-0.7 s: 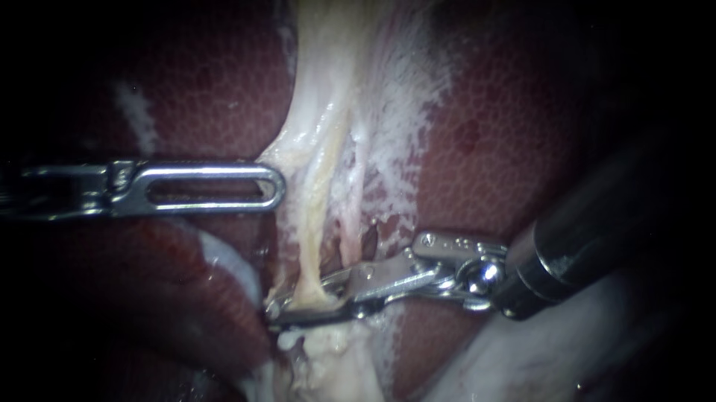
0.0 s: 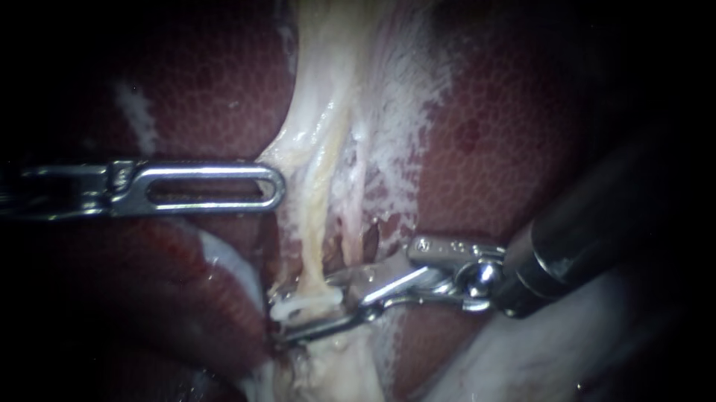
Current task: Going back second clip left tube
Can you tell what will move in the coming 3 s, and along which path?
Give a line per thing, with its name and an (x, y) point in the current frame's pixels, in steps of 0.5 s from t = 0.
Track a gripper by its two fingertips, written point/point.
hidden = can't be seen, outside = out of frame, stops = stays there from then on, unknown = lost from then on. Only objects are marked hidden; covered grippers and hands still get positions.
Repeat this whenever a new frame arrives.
white surgical clip: (305, 304) (308, 300) (311, 296) (313, 294) (311, 297) (311, 297) (322, 295)
left gripper: (283, 184)/(282, 192) (282, 184)/(281, 192) (282, 184)/(281, 192) (280, 184)/(279, 192) (277, 184)/(276, 192) (278, 182)/(277, 190) (305, 181)/(303, 188)
right gripper: (270, 293)/(279, 339) (268, 283)/(281, 344) (267, 274)/(283, 348) (320, 250)/(335, 324) (397, 202)/(412, 281) (432, 181)/(445, 262) (436, 179)/(450, 261)

